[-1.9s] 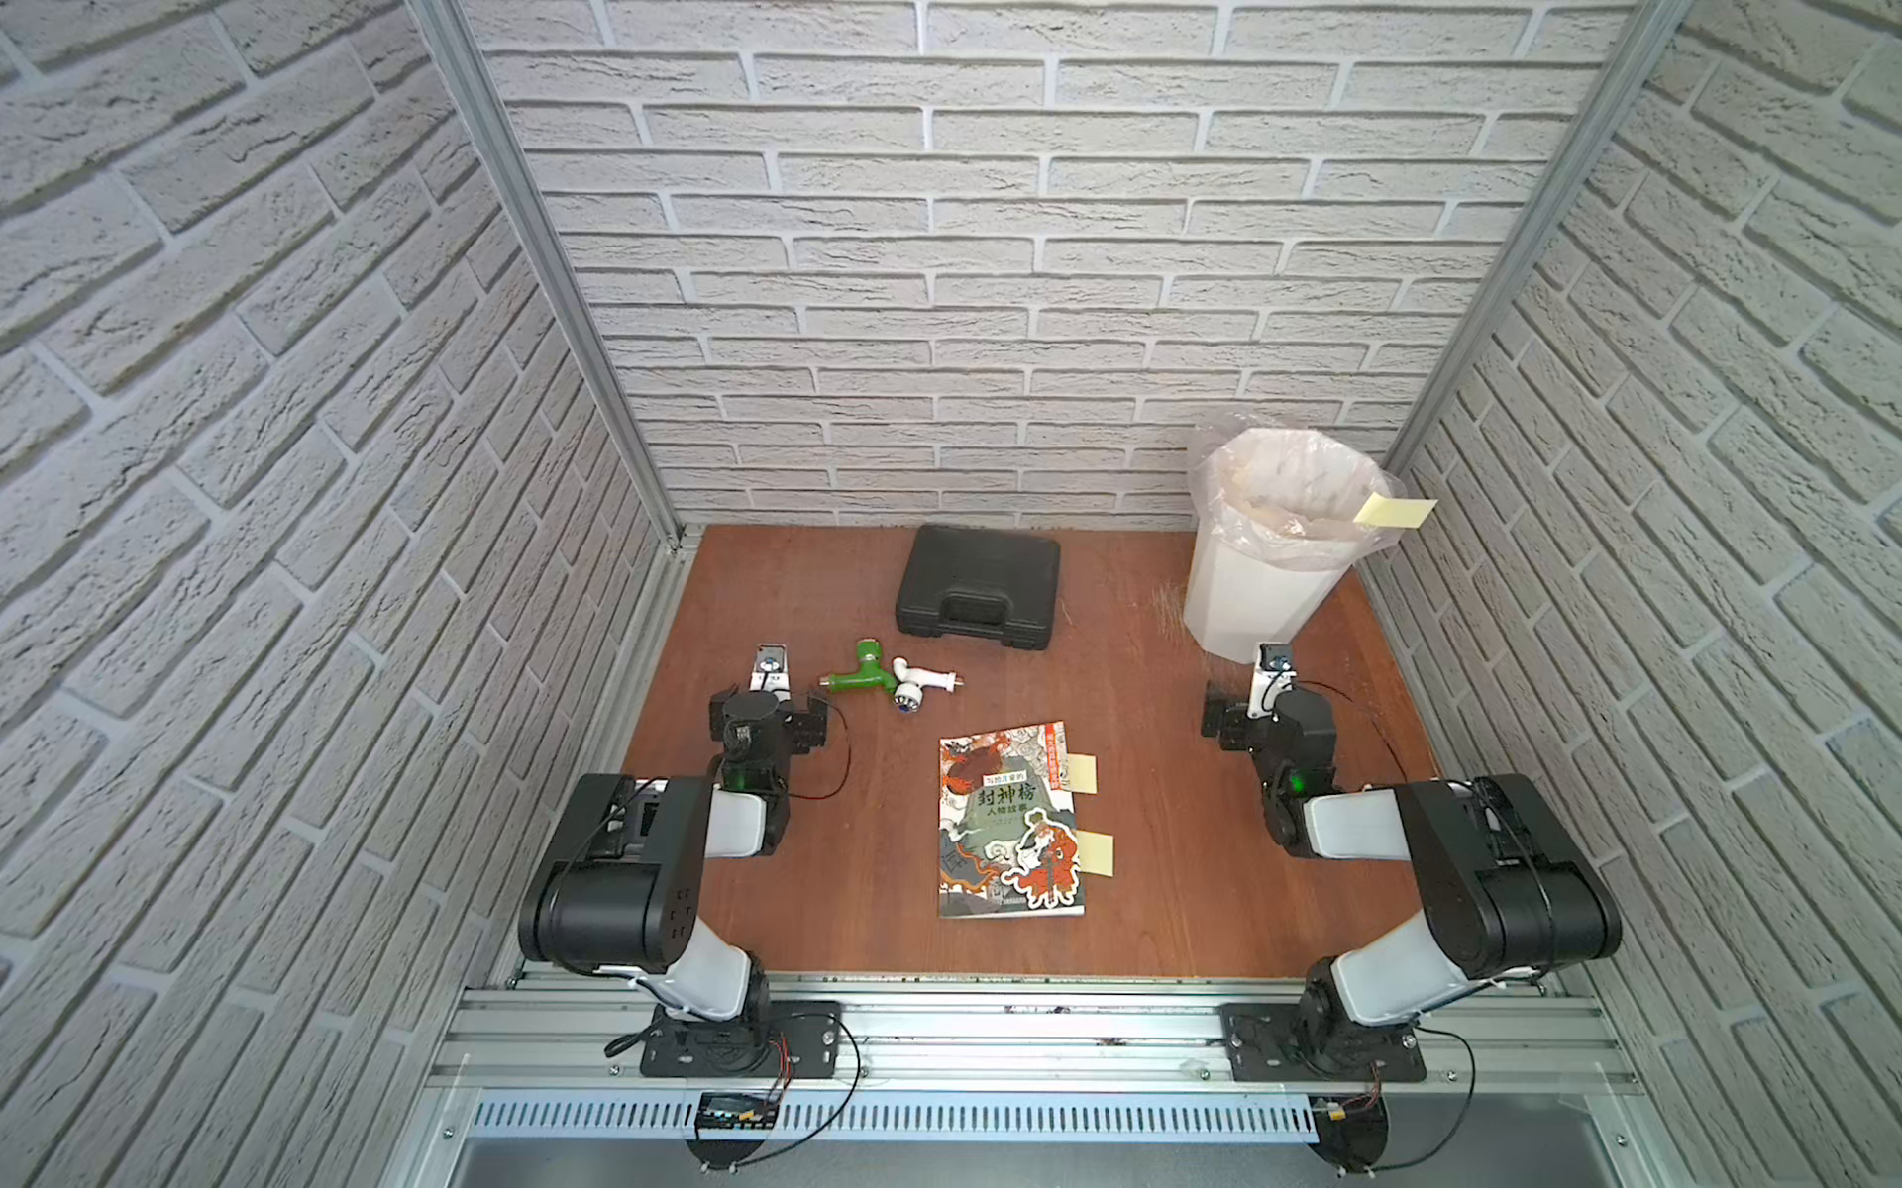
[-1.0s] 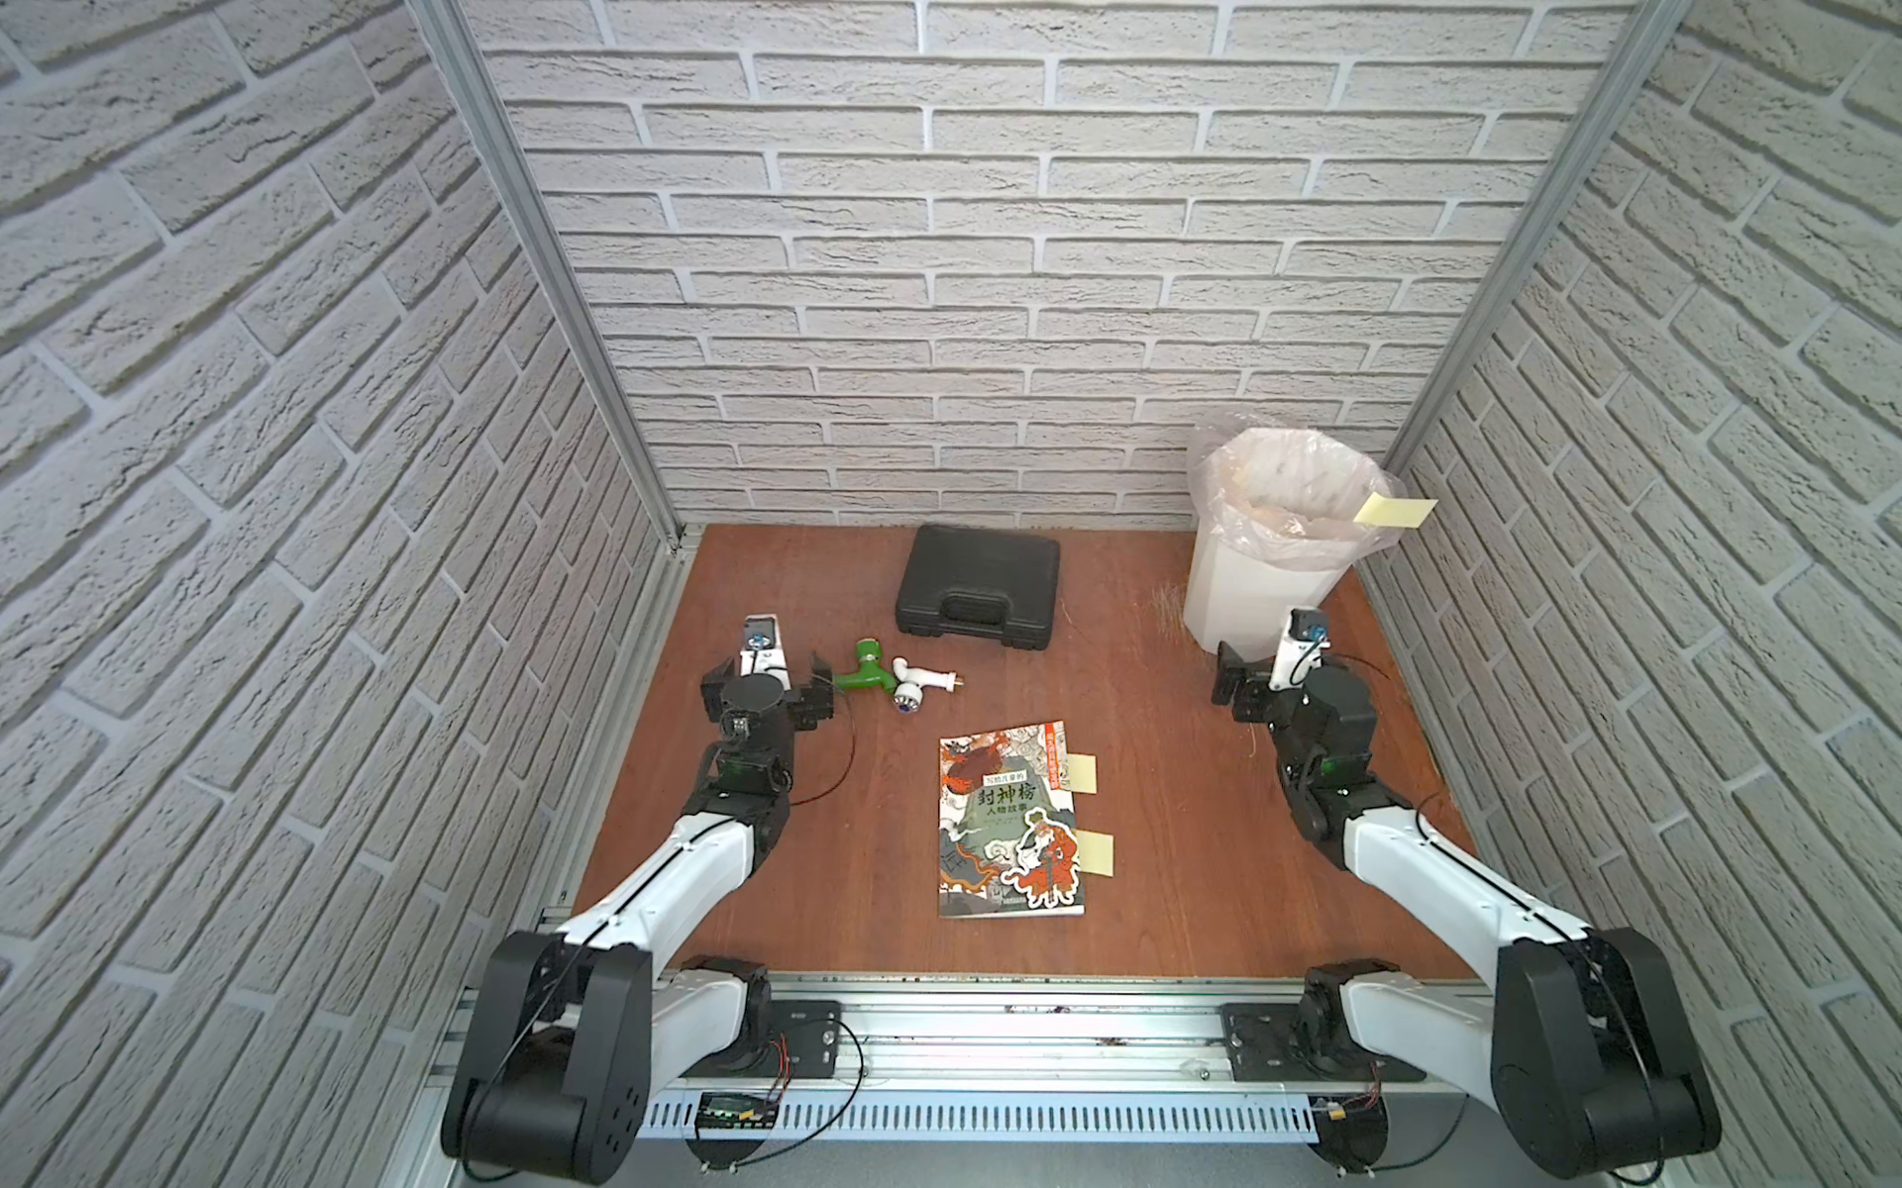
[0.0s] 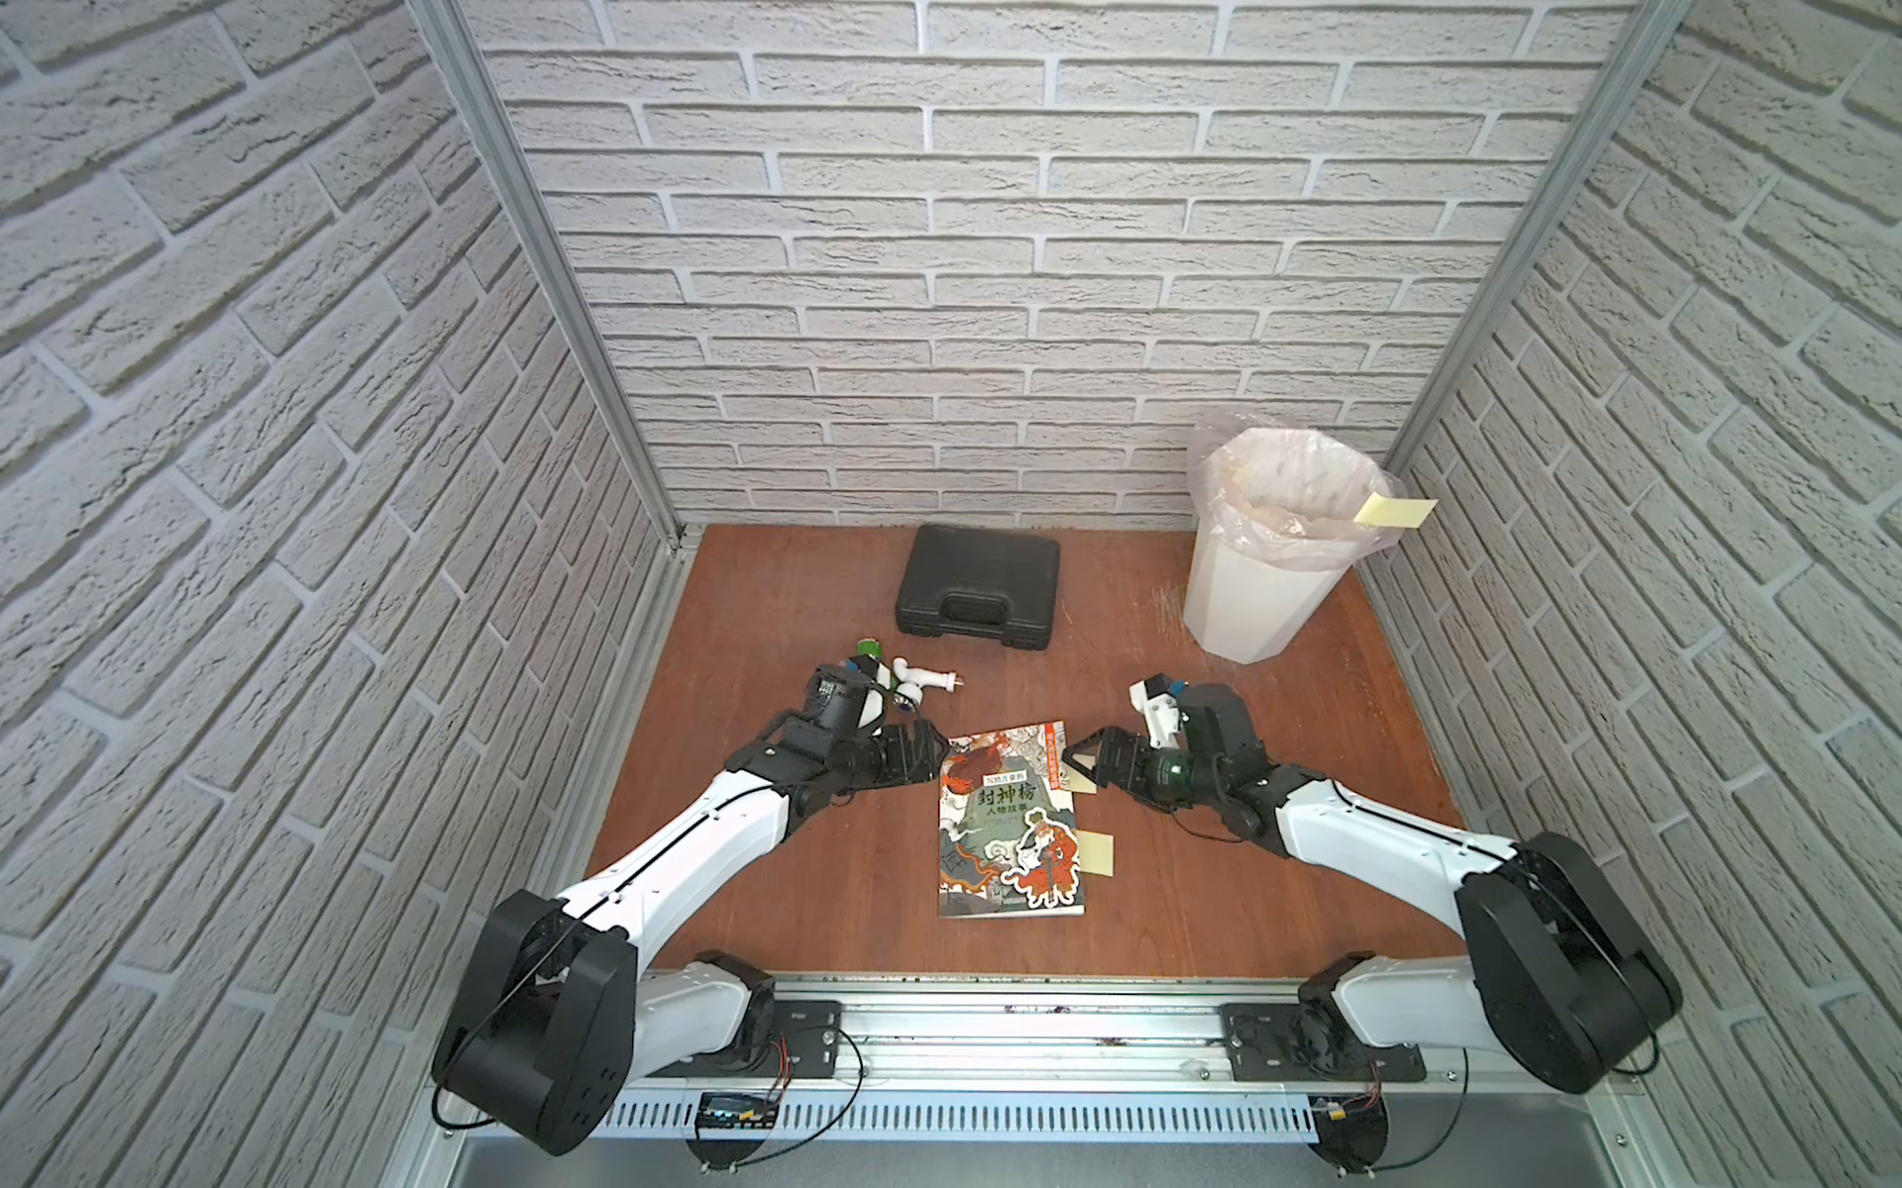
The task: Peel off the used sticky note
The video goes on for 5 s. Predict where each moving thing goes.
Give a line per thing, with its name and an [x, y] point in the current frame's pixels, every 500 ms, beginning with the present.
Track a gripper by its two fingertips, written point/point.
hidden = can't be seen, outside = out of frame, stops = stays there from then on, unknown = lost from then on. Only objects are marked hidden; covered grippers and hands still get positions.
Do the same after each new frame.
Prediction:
robot's left gripper: [884, 758]/[946, 747] [895, 793]/[959, 788] [894, 800]/[958, 794] [897, 806]/[961, 799] [904, 797]/[966, 791] [907, 794]/[969, 787] [913, 788]/[974, 782] [919, 782]/[979, 777] [922, 779]/[982, 774] [900, 797]/[962, 789] [834, 782]/[902, 765]
robot's right gripper: [1064, 756]/[1108, 777] [1034, 755]/[1076, 777] [1027, 748]/[1068, 770] [1020, 754]/[1062, 775] [1011, 750]/[1049, 774] [1008, 751]/[1047, 777] [1024, 753]/[1074, 773] [1017, 758]/[1066, 779] [1006, 750]/[1049, 776] [987, 739]/[1022, 769] [930, 742]/[965, 770]

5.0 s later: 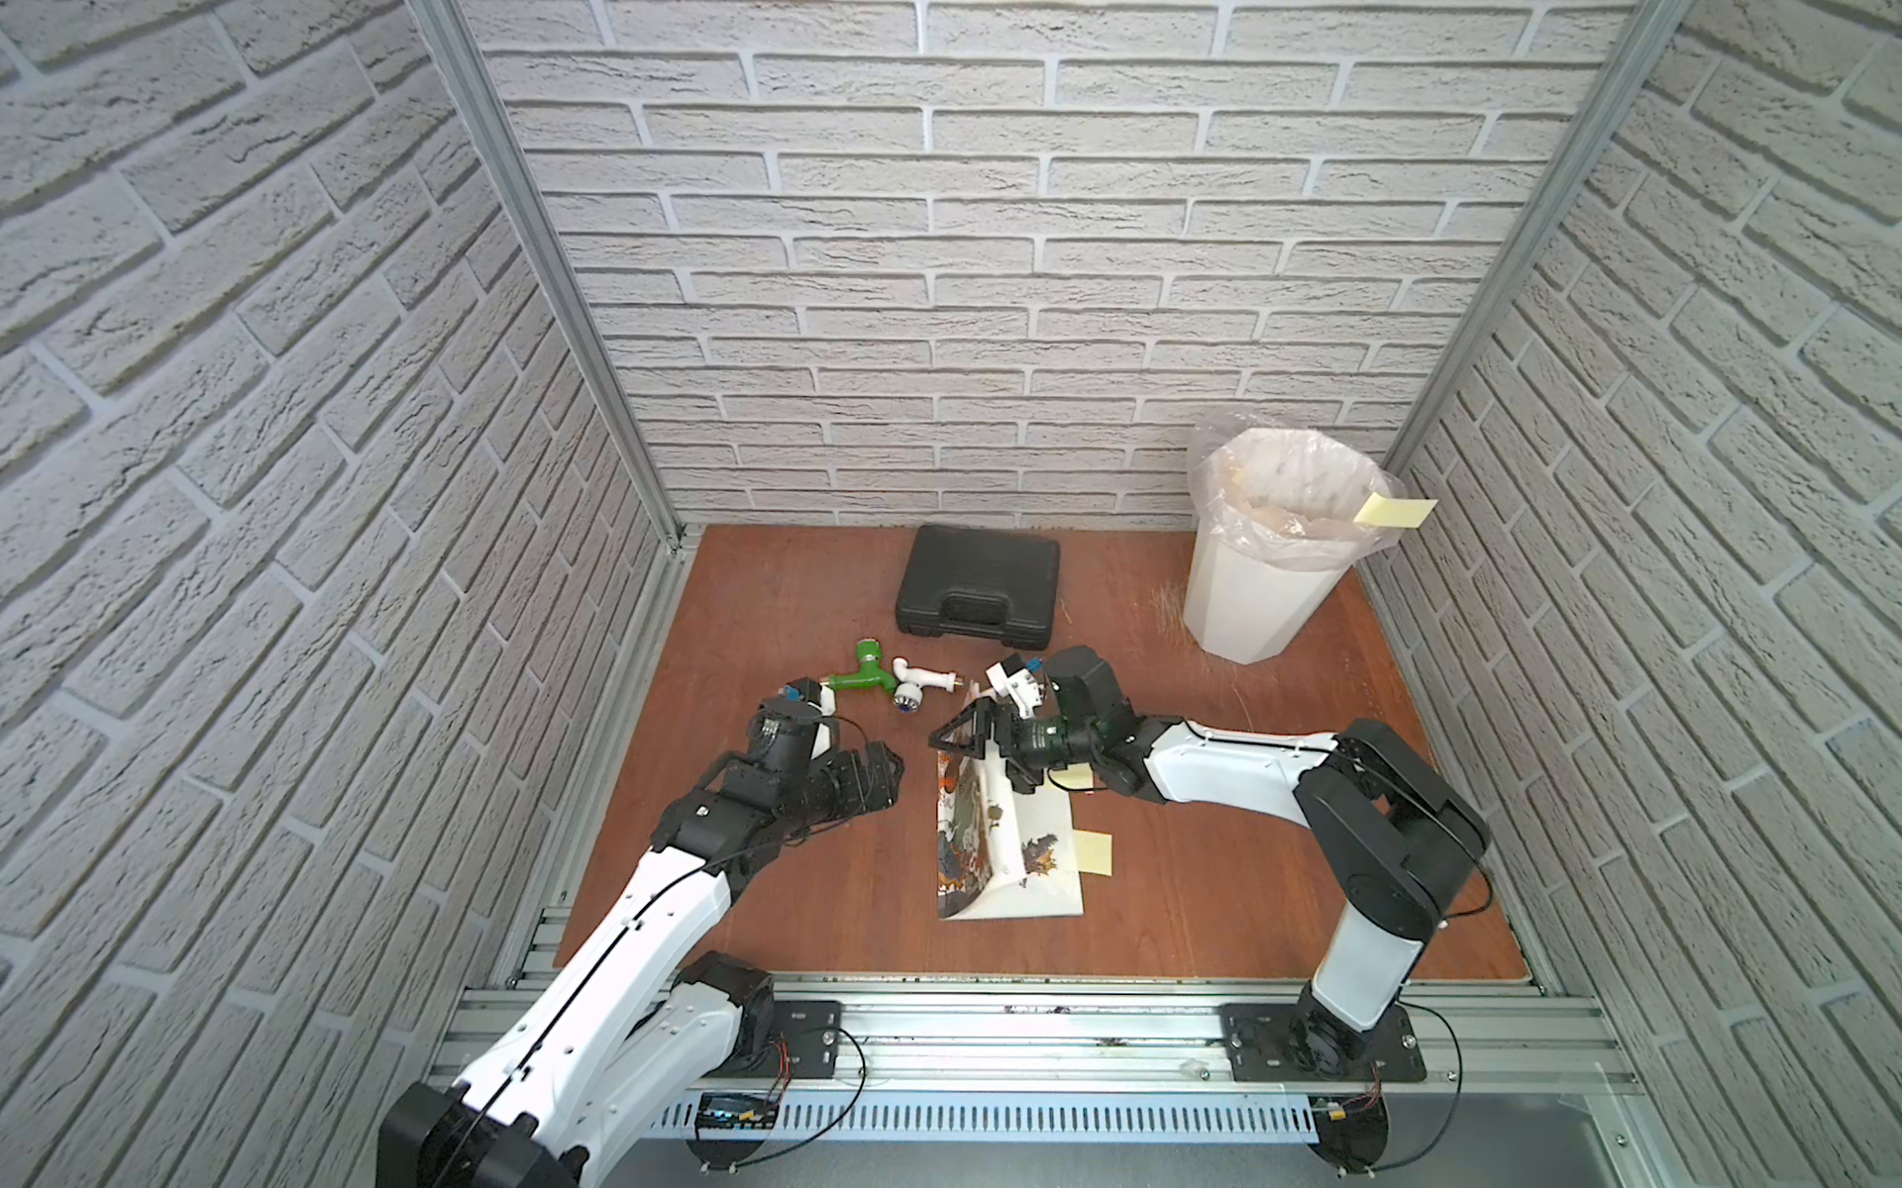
illustrated picture book: [1002, 820] [981, 826] [958, 826] [943, 826] stops
robot's left gripper: [834, 782]/[902, 765] [816, 782]/[885, 771] [849, 784]/[913, 781] [903, 795]/[968, 798] [917, 791]/[981, 791] [935, 793]/[994, 787] stops
robot's right gripper: [930, 742]/[965, 770] [872, 742]/[911, 768] [862, 749]/[903, 774] [855, 715]/[883, 751] [908, 675]/[938, 712] [980, 710]/[1019, 737] [991, 740]/[1026, 762] [975, 748]/[1003, 764] [973, 756]/[986, 765] [970, 751]/[972, 753] [968, 745]/[970, 747]

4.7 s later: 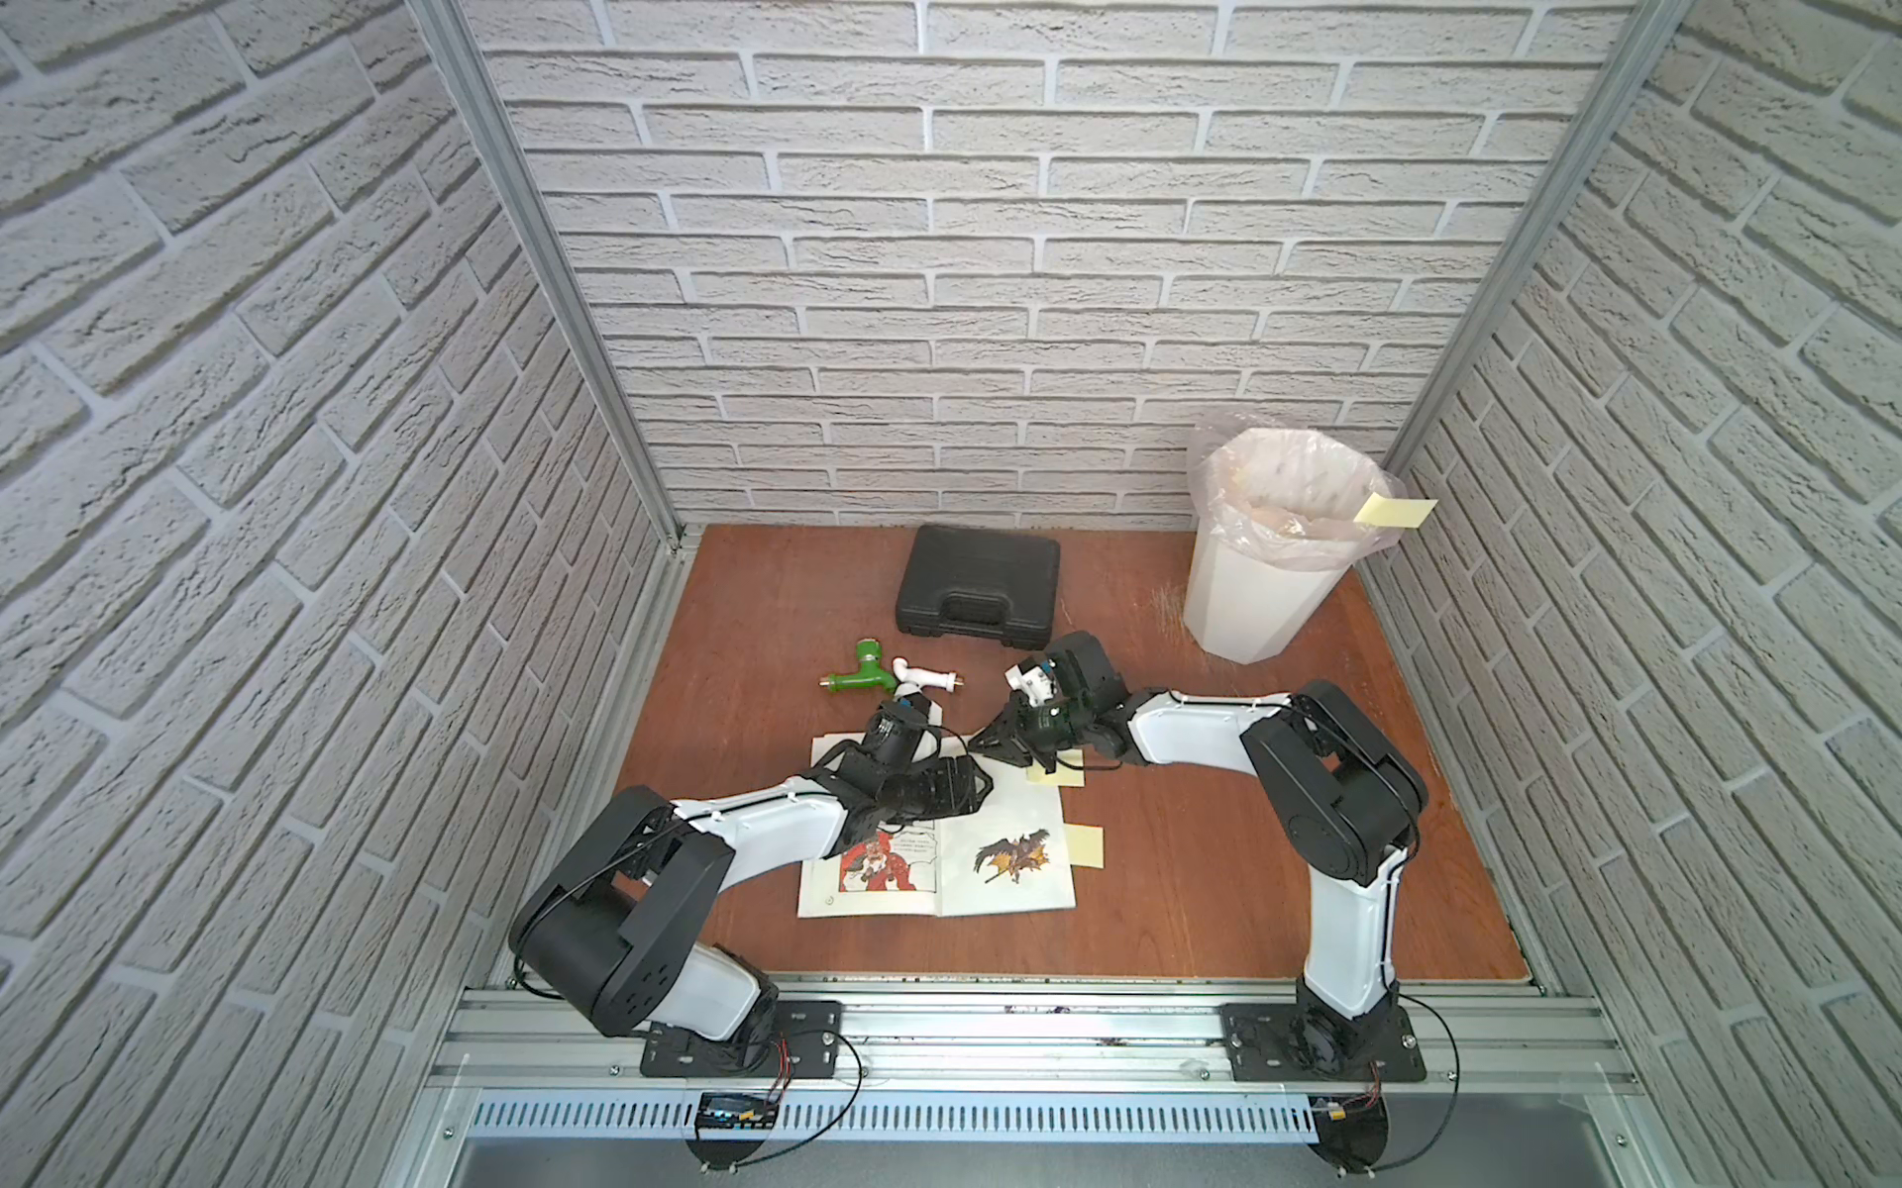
yellow sticky note: [969, 748] [991, 714] [1013, 679] [1070, 600] [1227, 478] [1284, 460] hidden hidden hidden hidden hidden
robot's left gripper: [940, 792]/[988, 784] [935, 792]/[994, 784] [944, 795]/[1002, 790] [965, 784]/[1024, 787] [985, 774]/[1044, 778] [989, 777]/[1048, 782] stops
robot's right gripper: [968, 747]/[970, 749] [971, 742]/[973, 744] [1012, 704]/[1014, 705] [1086, 600]/[1088, 601] [1243, 485]/[1245, 487] [1299, 462]/[1301, 464] [1302, 448]/[1328, 478] [1280, 489]/[1303, 517] [1170, 654]/[1194, 675] [1096, 765]/[1122, 783] [1065, 778]/[1087, 794]

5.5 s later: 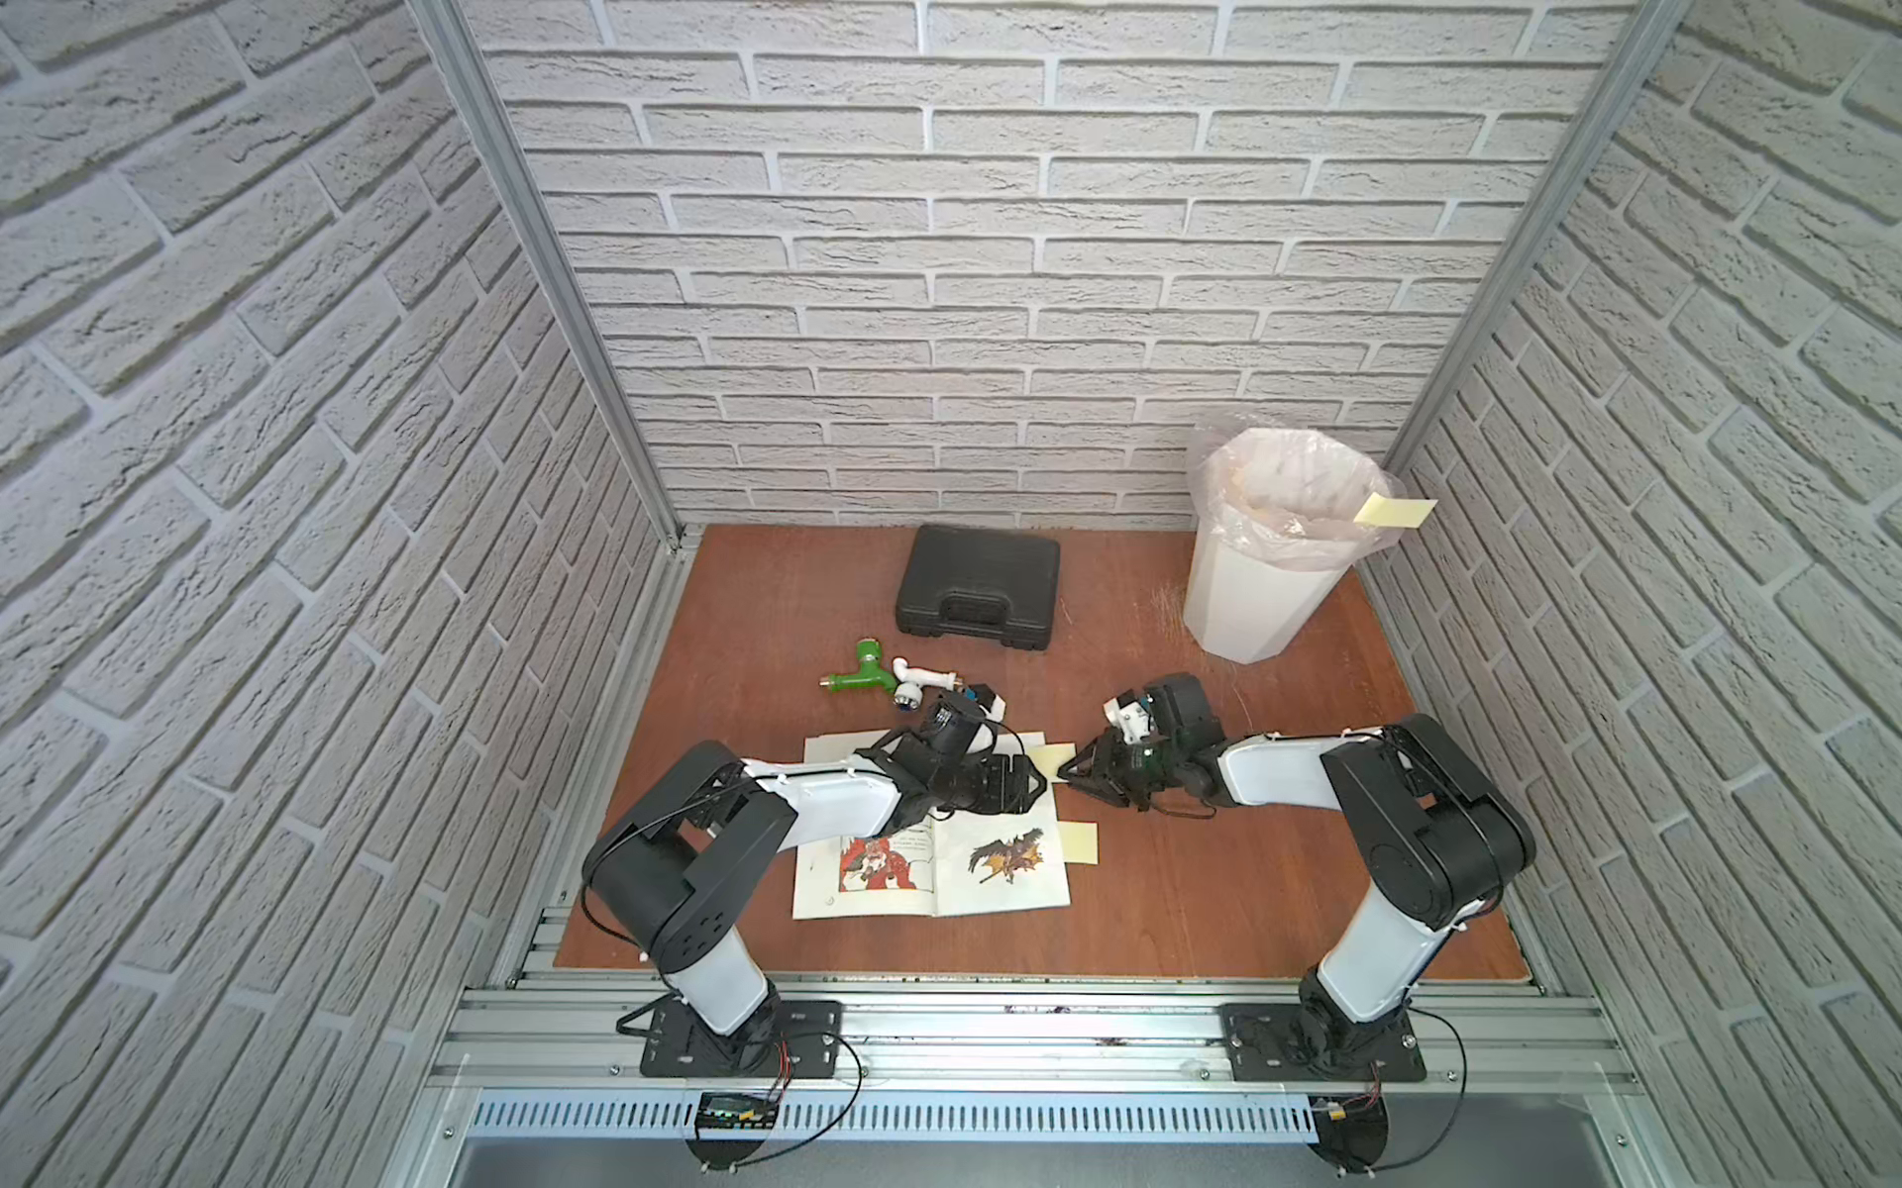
yellow sticky note: [1049, 763] [1049, 760] [1057, 721] [1104, 642] [1213, 502] [1314, 463] hidden hidden hidden hidden hidden
robot's left gripper: [995, 785]/[1046, 787] [996, 784]/[1047, 786] [997, 783]/[1048, 786] [997, 783]/[1051, 786] [995, 786]/[1052, 790] [992, 785]/[1050, 789] [986, 778]/[1045, 784] [967, 777]/[1028, 783] [932, 801]/[996, 800] [904, 833]/[969, 828] [890, 843]/[955, 835]
robot's right gripper: [1058, 774]/[1068, 784] [1060, 769]/[1061, 771] [1061, 738]/[1063, 739] [1096, 666]/[1097, 667] [1227, 517]/[1228, 519] [1322, 475]/[1323, 477] [1324, 443]/[1344, 476] [1278, 510]/[1294, 545] [1126, 695]/[1152, 720] [1061, 808]/[1098, 825] [1027, 828]/[1067, 844]

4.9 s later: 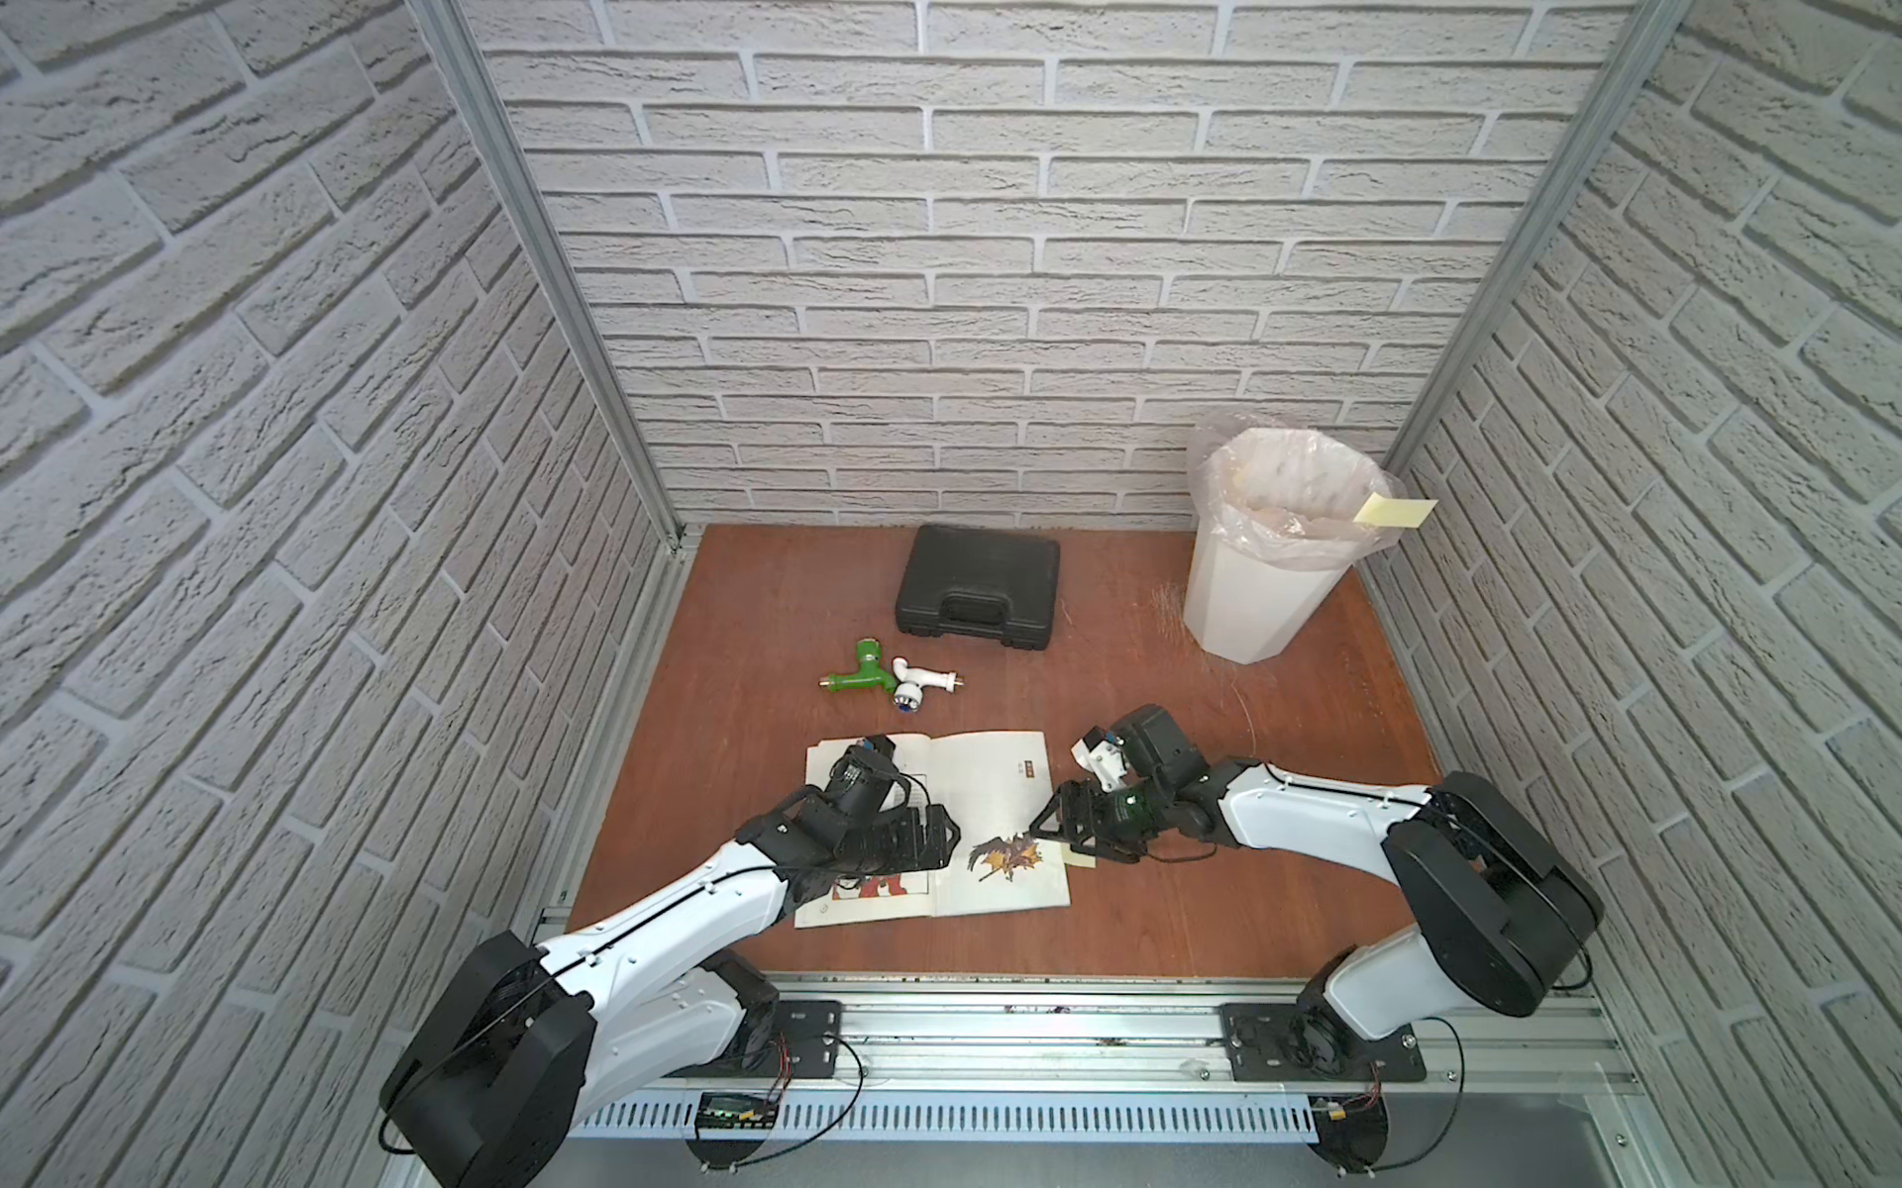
robot's left gripper: [892, 842]/[957, 834] [889, 846]/[954, 838] [889, 837]/[953, 830] [851, 810]/[919, 800] [814, 797]/[884, 791] [857, 795]/[920, 801] [903, 819]/[960, 826] [918, 831]/[970, 833] [913, 850]/[965, 849] stops
robot's right gripper: [1031, 832]/[1071, 847] [1011, 820]/[1050, 835] [989, 812]/[1025, 828] [944, 800]/[979, 816] [867, 786]/[903, 802] [845, 789]/[887, 805] [862, 771]/[900, 784] [912, 745]/[948, 760] [961, 790]/[998, 806] [979, 830]/[1012, 844] [967, 850]/[988, 859]

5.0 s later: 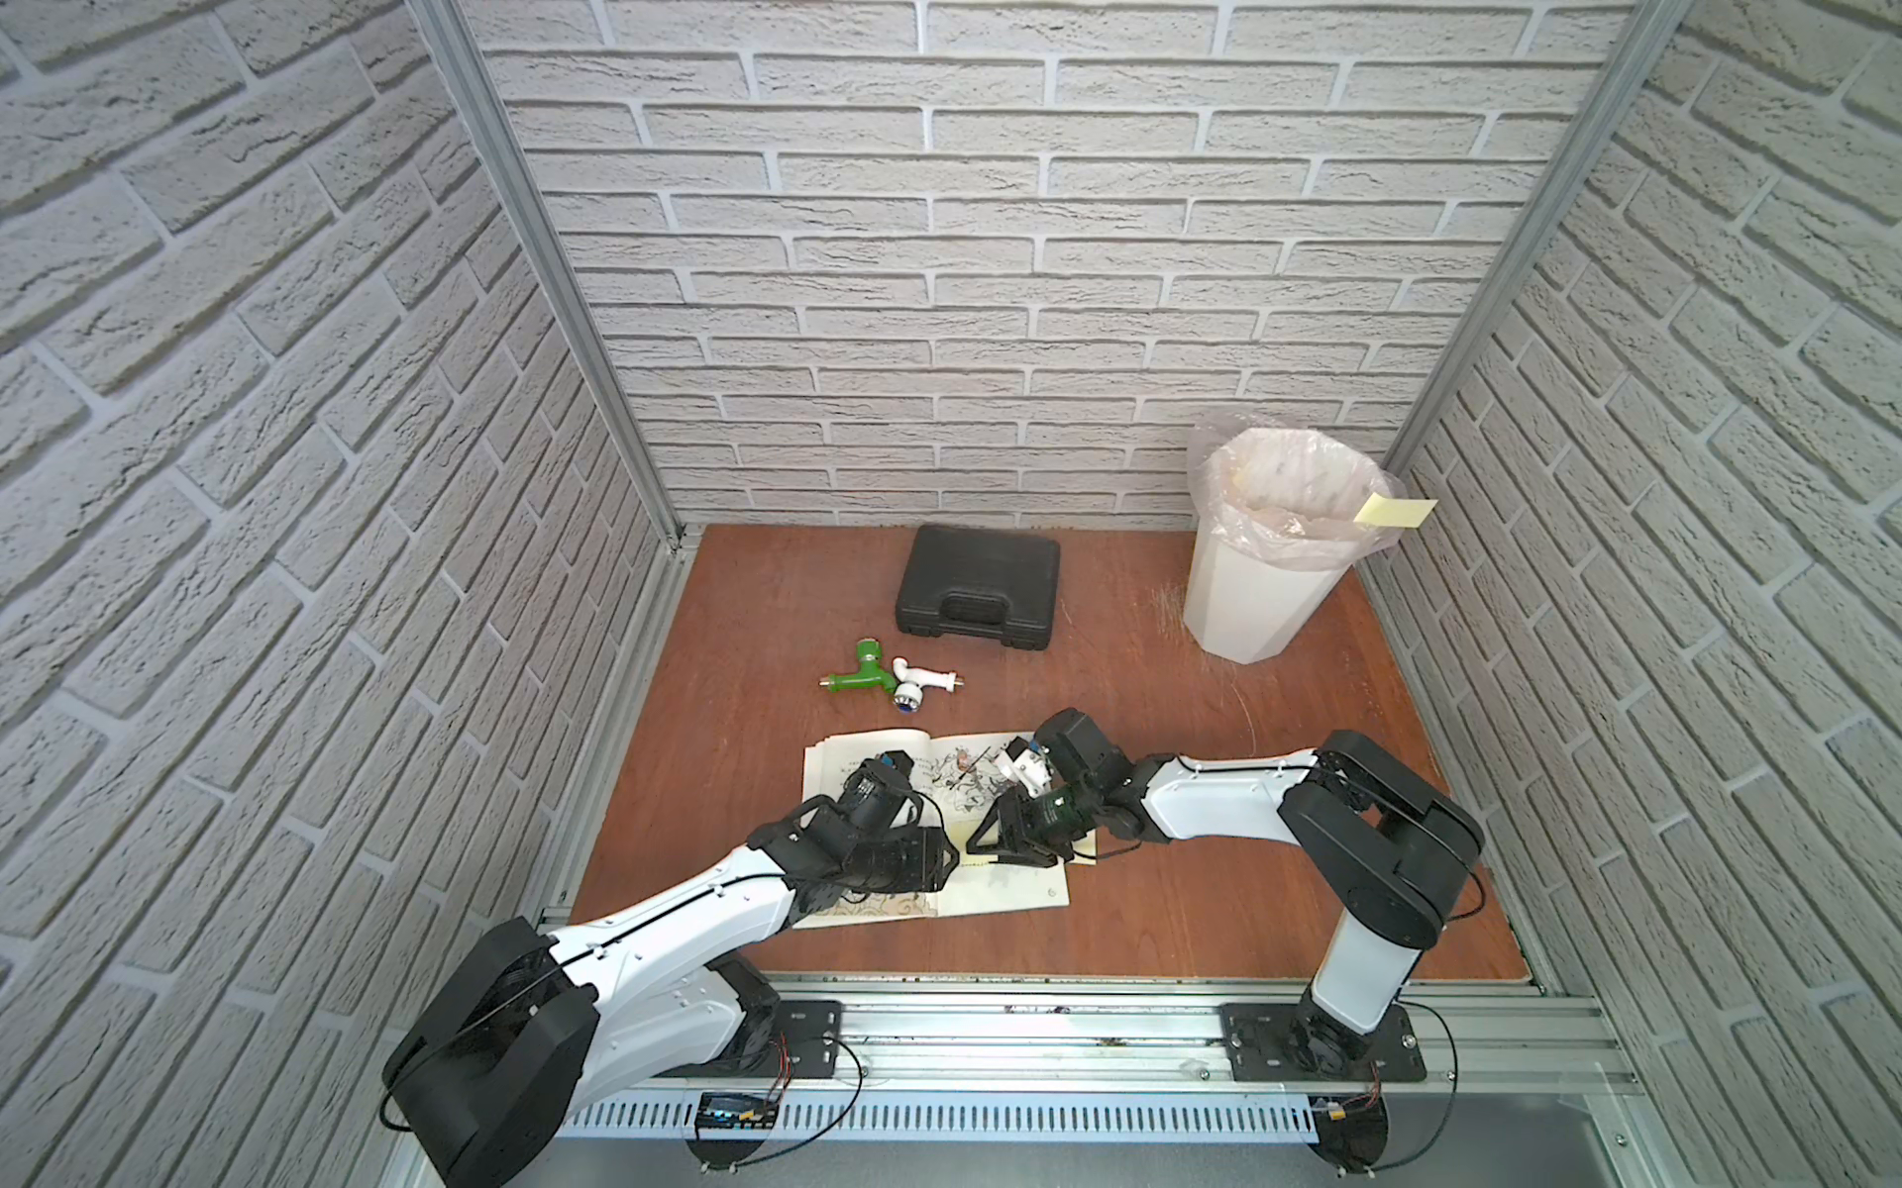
yellow sticky note: [972, 843] [972, 843] [969, 838] [972, 821] [974, 805] [1031, 728] [1101, 637] [1181, 563] [1268, 501] [1319, 475] [1343, 466]
yellow sticky note: [1067, 843] [1067, 843] [1067, 843] [1078, 830] [1088, 816] stops
robot's left gripper: [914, 860]/[958, 860] [914, 860]/[958, 860] [912, 861]/[956, 861] [912, 860]/[956, 861] [912, 860]/[956, 861] [919, 852]/[965, 853] [942, 831]/[986, 832] [973, 800]/[1016, 801] [988, 794]/[1030, 796] stops
robot's right gripper: [967, 850]/[988, 859] [966, 846]/[969, 848] [965, 838]/[967, 839] [971, 819]/[973, 820] [976, 805]/[978, 806] [1003, 756]/[1004, 758] [1082, 655]/[1084, 656] [1213, 539]/[1215, 541] [1301, 486]/[1303, 489] [1320, 460]/[1334, 482] [1331, 434]/[1360, 470]

